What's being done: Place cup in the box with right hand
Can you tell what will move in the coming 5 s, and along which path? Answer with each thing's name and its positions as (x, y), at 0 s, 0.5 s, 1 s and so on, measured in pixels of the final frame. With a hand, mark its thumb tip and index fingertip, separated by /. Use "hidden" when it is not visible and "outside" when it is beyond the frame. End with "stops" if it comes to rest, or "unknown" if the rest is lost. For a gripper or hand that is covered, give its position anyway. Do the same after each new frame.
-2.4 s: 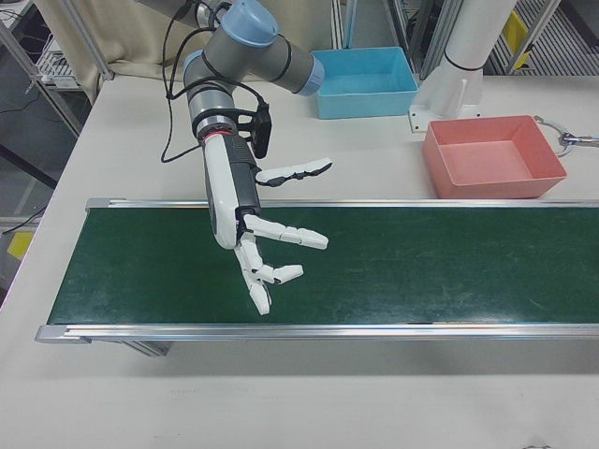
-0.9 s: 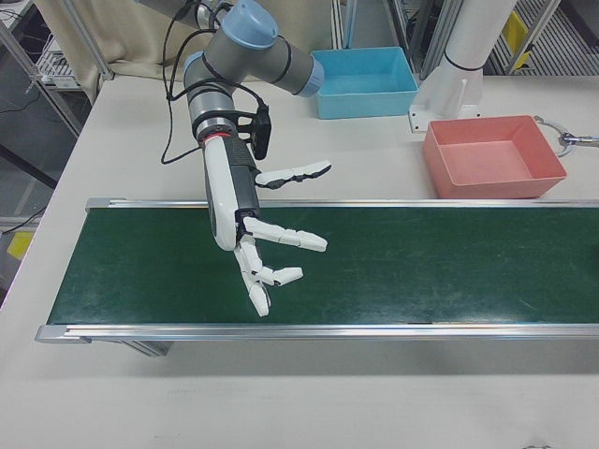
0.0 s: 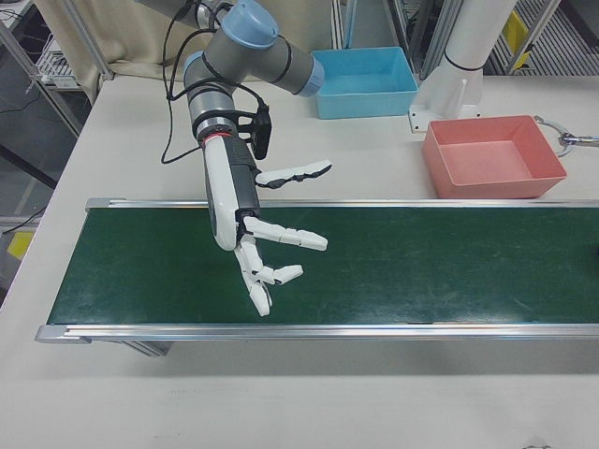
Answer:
white five-fingered robot hand: (330, 165)/(327, 245) (333, 163)/(330, 245) (336, 162)/(333, 245) (340, 161)/(338, 246) (348, 164)/(348, 249) (355, 166)/(358, 253) (356, 167)/(358, 258) stops

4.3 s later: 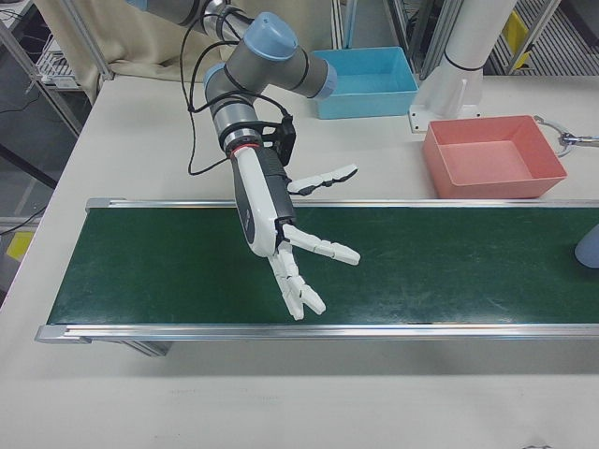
blue plastic cup: (594, 246) (594, 245) (593, 244) (592, 243) (591, 242) (589, 241) (588, 240) (586, 240) (584, 239) stops
white five-fingered robot hand: (356, 168)/(358, 260) (358, 168)/(360, 259) (359, 168)/(362, 258) (359, 168)/(362, 257) (347, 165)/(346, 256) (325, 160)/(317, 253) (321, 161)/(310, 255) (340, 171)/(335, 264) (361, 178)/(357, 267) (382, 181)/(379, 264) (403, 185)/(401, 261)

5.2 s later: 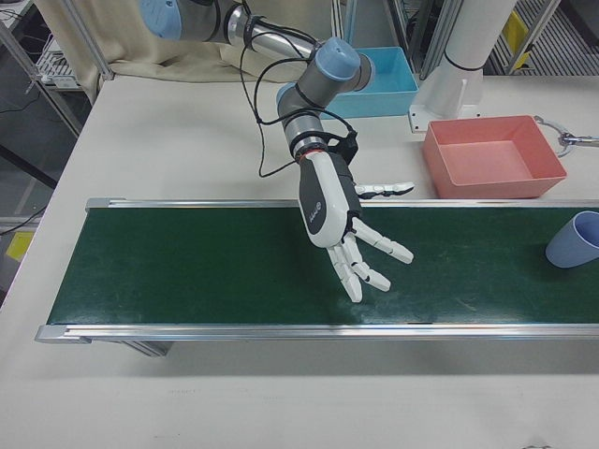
blue plastic cup: (579, 239) (577, 239) (574, 239) (571, 239) (569, 239) (566, 239) (563, 239) (561, 239) (558, 239) stops
white five-fingered robot hand: (413, 186)/(412, 259) (436, 197)/(438, 269) (459, 199)/(465, 266) (477, 197)/(486, 259) (478, 205)/(485, 266) (478, 212)/(484, 273) (481, 205)/(490, 274) (488, 201)/(500, 274) (497, 201)/(510, 274) (506, 201)/(520, 273) (513, 204)/(528, 275)

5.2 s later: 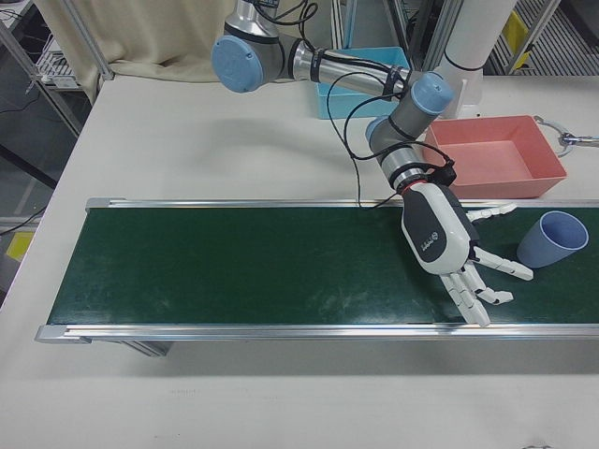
blue plastic cup: (553, 239) (550, 239) (546, 239) (542, 239) (539, 239) (537, 239) (534, 239) (530, 239) (527, 238) (525, 238) (522, 238)

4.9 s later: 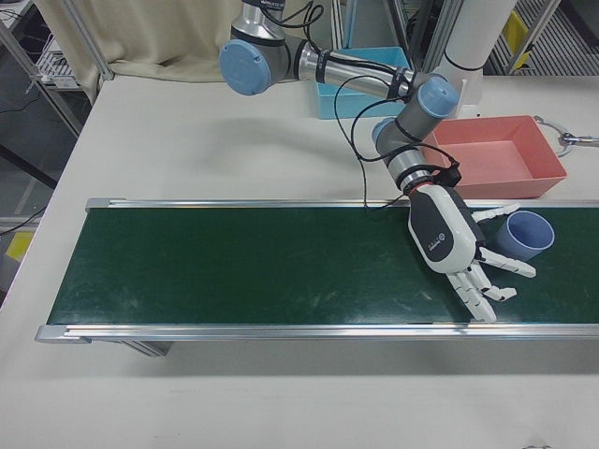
blue plastic cup: (522, 238) (520, 237) (517, 237) (528, 222) (540, 205) (548, 169) (542, 108) (518, 118) (496, 126) stops
white five-fingered robot hand: (519, 206)/(534, 273) (520, 206)/(534, 271) (520, 207)/(534, 270) (531, 192)/(548, 251) (543, 176)/(565, 230) (549, 141)/(575, 188) (540, 83)/(569, 123) (517, 95)/(541, 134) (497, 106)/(515, 144) stops

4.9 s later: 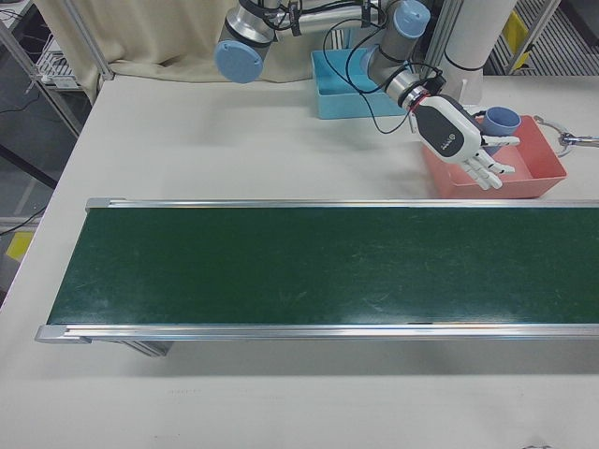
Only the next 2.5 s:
blue plastic cup: (498, 128) (488, 139) (478, 150) (467, 161) stops
white five-fingered robot hand: (497, 109)/(518, 141) (497, 112)/(517, 138) (496, 115)/(516, 135) (496, 118)/(515, 132) (393, 161)/(392, 182) (287, 204)/(265, 233)

